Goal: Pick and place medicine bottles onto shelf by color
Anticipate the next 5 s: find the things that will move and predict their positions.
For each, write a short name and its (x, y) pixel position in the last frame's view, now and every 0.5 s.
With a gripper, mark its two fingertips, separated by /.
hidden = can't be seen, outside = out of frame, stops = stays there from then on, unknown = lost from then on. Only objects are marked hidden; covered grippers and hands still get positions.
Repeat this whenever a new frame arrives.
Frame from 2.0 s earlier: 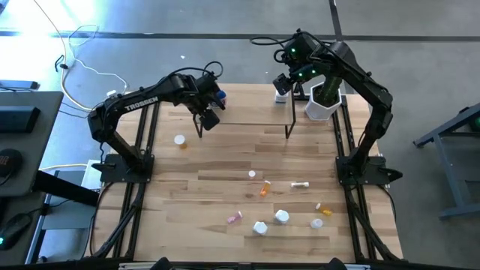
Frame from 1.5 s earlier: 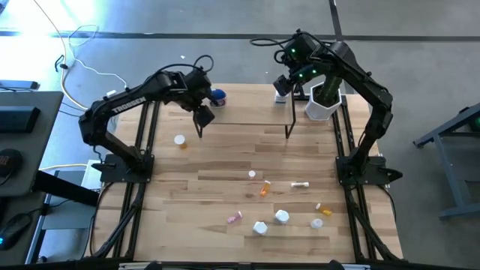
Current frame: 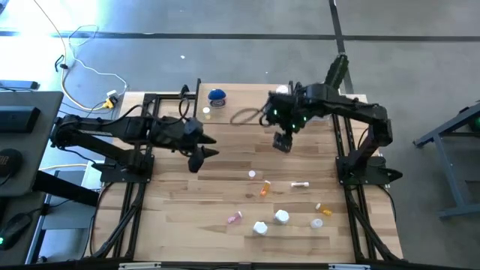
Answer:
white medicine bottle: (260, 229) (260, 229) (260, 229) (260, 229) (260, 229) (260, 229) (260, 229) (251, 220) (245, 189) (249, 145) (257, 105)
robot's left gripper: (216, 143)/(219, 152) (215, 149)/(217, 159) (212, 150)/(214, 160) (208, 151)/(210, 161) (207, 151)/(209, 161) (207, 151)/(209, 161) (207, 151)/(209, 161) (206, 148)/(208, 158) (204, 139)/(207, 148) (204, 133)/(207, 142) (203, 133)/(207, 141)
robot's right gripper: (278, 141)/(282, 130) (284, 169)/(291, 159) (272, 200)/(277, 188) (257, 224)/(260, 211) (256, 234)/(260, 221) (257, 234)/(261, 222) (258, 232)/(261, 225) (251, 226)/(254, 218) (242, 196)/(245, 188) (248, 148)/(250, 140) (257, 109)/(260, 101)

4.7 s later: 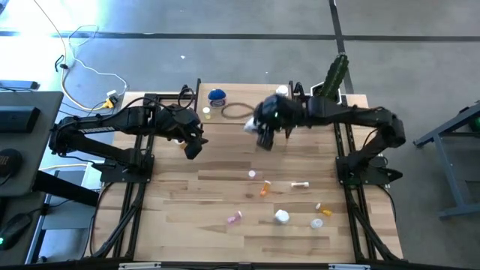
white medicine bottle: (253, 125) (259, 92) (259, 73) (259, 93) (265, 101) stops
robot's left gripper: (203, 133)/(207, 141) (203, 133)/(207, 141) (203, 132)/(208, 140) (203, 131)/(208, 139) (203, 132)/(208, 140) (203, 133)/(208, 141) (201, 133)/(206, 142) (190, 134)/(199, 145) (169, 134)/(182, 141) (167, 138)/(181, 143) (171, 140)/(185, 143)
robot's right gripper: (253, 129)/(256, 121) (258, 95)/(261, 88) (258, 76)/(261, 68) (259, 97)/(260, 90) (263, 105)/(265, 98) (265, 106)/(267, 100) (262, 105)/(264, 95) (260, 98)/(263, 88) (258, 84)/(262, 74) stops

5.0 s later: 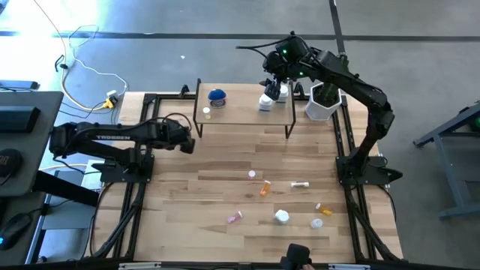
orange pill bottle with white cap: hidden (181, 142) hidden hidden hidden hidden hidden hidden hidden (205, 88) (205, 88)
robot's left gripper: (171, 140)/(185, 143) (173, 138)/(187, 141) (175, 140)/(185, 143) (176, 143)/(185, 145) (172, 133)/(181, 135) (171, 102)/(180, 105) (172, 67)/(182, 70) (198, 60)/(207, 64) (201, 79)/(209, 84) (202, 85)/(209, 90) (201, 87)/(209, 92)

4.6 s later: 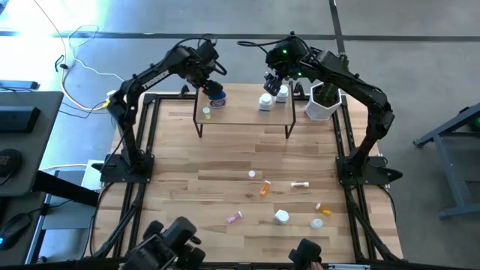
robot's left gripper: (202, 87)/(209, 92) (201, 87)/(209, 92) (200, 86)/(210, 92) (199, 76)/(209, 83) (192, 77)/(201, 85) (193, 101)/(201, 109) (198, 121)/(205, 129) (203, 140)/(207, 150) (203, 151)/(206, 162) (203, 163)/(207, 173) (213, 173)/(217, 181)
robot's right gripper: (265, 77)/(271, 67) (265, 77)/(271, 67) (265, 77)/(271, 67) (266, 78)/(272, 69) (267, 91)/(273, 82) (271, 121)/(275, 112) (281, 144)/(287, 137) (283, 176)/(291, 169) (290, 193)/(297, 185) (296, 202)/(298, 190) (303, 208)/(298, 195)

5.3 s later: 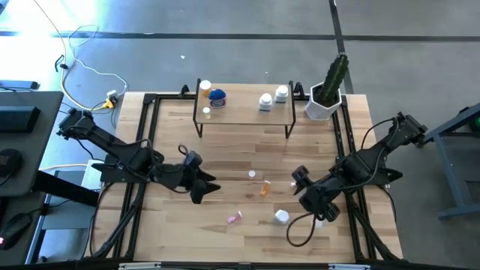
white medicine bottle: (281, 218) (281, 218) (281, 218) (281, 218) (281, 217) (282, 217) (282, 216) (275, 208) (261, 181) (244, 164) (229, 156)
robot's left gripper: (216, 179)/(221, 188) (216, 182)/(221, 189) (216, 181)/(221, 189) (216, 180)/(221, 187) (216, 180)/(221, 187) (216, 180)/(221, 187) (216, 180)/(221, 187) (217, 175)/(221, 186) (219, 166)/(222, 180) (222, 158)/(226, 172) (225, 153)/(230, 167)
robot's right gripper: (305, 207)/(296, 196) (301, 211)/(290, 204) (292, 222)/(283, 212) (290, 222)/(281, 212) (285, 221)/(279, 210) (283, 224)/(279, 212) (281, 221)/(278, 213) (272, 212)/(273, 205) (259, 180)/(263, 175) (245, 156)/(250, 154) (230, 152)/(236, 151)

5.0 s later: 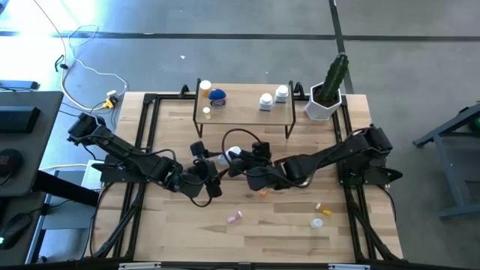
white medicine bottle: (229, 156) (228, 155) (227, 156) (227, 157) (225, 157) (227, 151) (231, 138) (234, 122) (234, 113) stops
robot's left gripper: (225, 153)/(230, 167) (225, 149)/(230, 161) (226, 151)/(229, 160) (226, 153)/(229, 162) (225, 153)/(228, 161) (225, 150)/(228, 159) (233, 140)/(236, 148) (237, 121)/(240, 130) (237, 112)/(240, 120) stops
robot's right gripper: (230, 152)/(236, 151) (228, 152)/(234, 151) (228, 152)/(234, 150) (225, 154)/(233, 151) (226, 146)/(236, 142) (230, 132)/(239, 125) (232, 130)/(235, 118) (239, 119)/(238, 107) (234, 114)/(234, 103) (233, 117)/(233, 107) (233, 117)/(233, 110)

